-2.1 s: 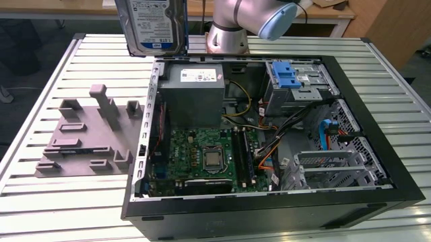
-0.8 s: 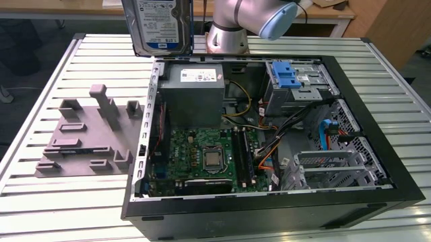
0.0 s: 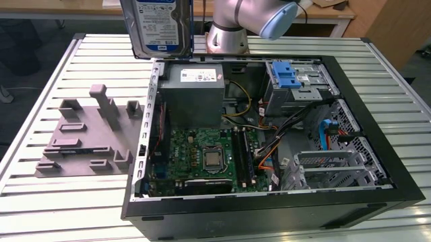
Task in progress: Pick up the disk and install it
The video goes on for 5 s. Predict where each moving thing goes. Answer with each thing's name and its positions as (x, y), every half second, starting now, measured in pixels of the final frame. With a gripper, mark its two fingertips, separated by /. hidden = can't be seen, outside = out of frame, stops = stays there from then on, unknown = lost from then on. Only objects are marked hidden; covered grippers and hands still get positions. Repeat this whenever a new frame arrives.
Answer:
hard disk in blue caddy: (158, 23) (157, 26) (163, 26) (169, 26) (173, 26) (178, 26) (182, 26) (183, 31) (187, 31) (193, 32) (200, 32)
black two-finger gripper: outside outside outside outside outside outside outside (156, 5)/(157, 1) (160, 6)/(162, 1) (167, 6)/(168, 1) (175, 6)/(176, 1)

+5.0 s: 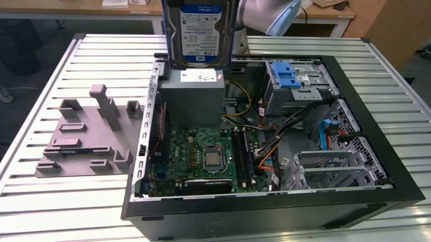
hard disk in blue caddy: (200, 32) (202, 33) (203, 35) (209, 37) (218, 37) (223, 38) (226, 41) (228, 44) (233, 44) (237, 44) (240, 44)
black two-finger gripper: (175, 6)/(176, 1) (176, 8)/(177, 3) (178, 10)/(178, 5) (184, 12)/(185, 6) (195, 12)/(195, 7) (201, 14)/(201, 8) (204, 17)/(204, 11) (206, 20)/(206, 14) (211, 20)/(211, 14) (216, 21)/(215, 15) (219, 21)/(218, 15)

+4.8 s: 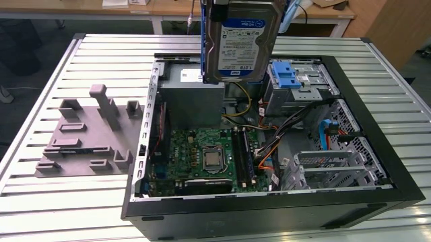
hard disk in blue caddy: (240, 44) (240, 45) (240, 45) (241, 46) (242, 47) (245, 48) (246, 49) (247, 51) (247, 52) (248, 54) (249, 57)
black two-finger gripper: (219, 21)/(218, 15) (219, 21)/(218, 15) (219, 21)/(218, 15) (220, 23)/(219, 17) (221, 24)/(221, 18) (224, 25)/(224, 19) (226, 26)/(225, 20) (226, 28)/(225, 22) (226, 30)/(226, 24) (227, 32)/(226, 26) (228, 36)/(227, 29)

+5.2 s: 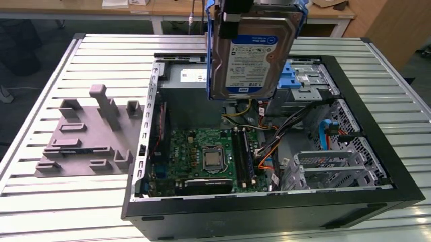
hard disk in blue caddy: (250, 59) (250, 61) (252, 65) (254, 71) (257, 74) (259, 76) (259, 76) (260, 76) (260, 77) (263, 83) (269, 88)
black two-finger gripper: (228, 38)/(228, 32) (228, 40)/(228, 33) (229, 45)/(229, 38) (231, 53)/(230, 45) (234, 57)/(233, 49) (236, 59)/(234, 51) (236, 59)/(234, 51) (236, 60)/(235, 52) (236, 60)/(235, 52) (238, 69)/(236, 60) (244, 75)/(242, 66)

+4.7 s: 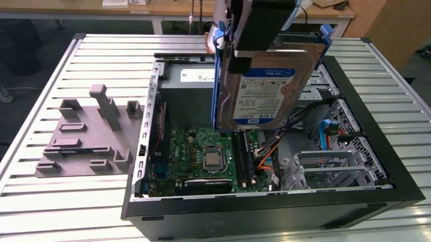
hard disk in blue caddy: (264, 86) (272, 90) (277, 94) (278, 98) (280, 102) (282, 104) (285, 105) (288, 105) (291, 106) (297, 108) (305, 110)
black two-finger gripper: (238, 72)/(237, 63) (248, 77)/(246, 67) (254, 81)/(252, 72) (255, 86)/(253, 77) (256, 91)/(254, 81) (259, 94)/(257, 84) (262, 95)/(260, 85) (266, 96)/(263, 86) (269, 97)/(267, 87) (276, 99)/(273, 89) (285, 101)/(282, 91)

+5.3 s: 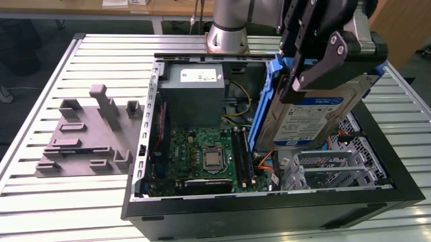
hard disk in blue caddy: (310, 111) (317, 117) (321, 121) (323, 122) (323, 122) (323, 123) (325, 125) (330, 127) (340, 128) stops
black two-finger gripper: (291, 102)/(288, 92) (297, 110)/(293, 99) (302, 115)/(298, 104) (304, 116)/(300, 106) (304, 116)/(300, 106) (304, 117)/(300, 107) (306, 120)/(302, 109) (313, 122)/(309, 111) (325, 123)/(320, 112) (329, 123)/(324, 112) (329, 123)/(324, 112)

